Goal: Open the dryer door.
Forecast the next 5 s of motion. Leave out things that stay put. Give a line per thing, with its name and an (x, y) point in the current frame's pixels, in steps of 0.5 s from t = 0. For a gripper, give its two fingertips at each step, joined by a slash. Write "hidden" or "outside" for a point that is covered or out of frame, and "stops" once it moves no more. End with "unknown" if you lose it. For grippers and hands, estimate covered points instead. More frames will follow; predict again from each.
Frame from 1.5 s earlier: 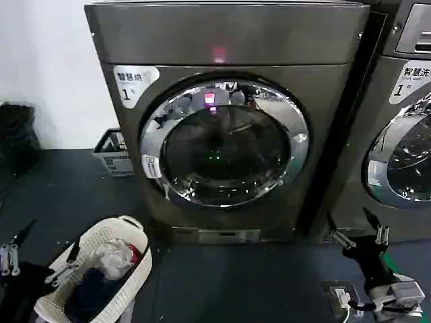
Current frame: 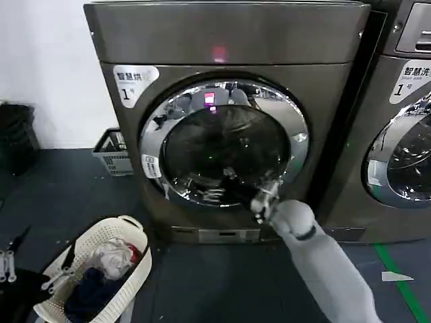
round chrome and glass dryer door: (224, 143) (224, 143) (224, 143) (223, 147) (222, 158) (226, 175) (234, 190) (249, 203) (266, 215) (337, 220) (369, 219)
left gripper: (30, 225)/(75, 242) (33, 222)/(77, 239) (35, 219)/(78, 237) (35, 211)/(79, 223) (48, 195)/(84, 205) (85, 181)/(108, 188) (150, 181)/(171, 197) (196, 193)/(214, 215) (232, 211)/(247, 238) (272, 218)/(284, 247) (308, 212)/(322, 241)
right gripper: (189, 186)/(213, 165) (171, 187)/(194, 165) (153, 187)/(175, 166) (144, 198)/(163, 173) (159, 231)/(167, 200) (196, 279)/(186, 243) (243, 259)/(238, 223) outside outside outside outside

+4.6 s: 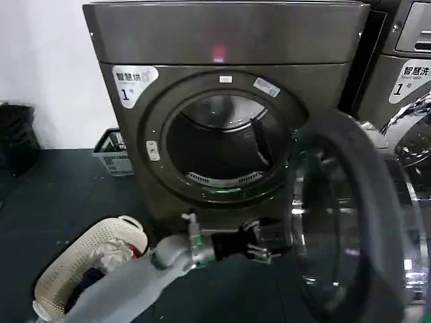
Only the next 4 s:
round chrome and glass dryer door: (352, 221) (373, 218) (389, 203) (392, 187) (391, 181) stops
left gripper: (279, 220)/(292, 248) (315, 211)/(329, 239) (339, 203)/(357, 231) (345, 193)/(365, 218) (317, 187)/(337, 212) (273, 186)/(292, 212) (223, 193)/(238, 220) (163, 212)/(175, 240) (104, 231)/(111, 260)

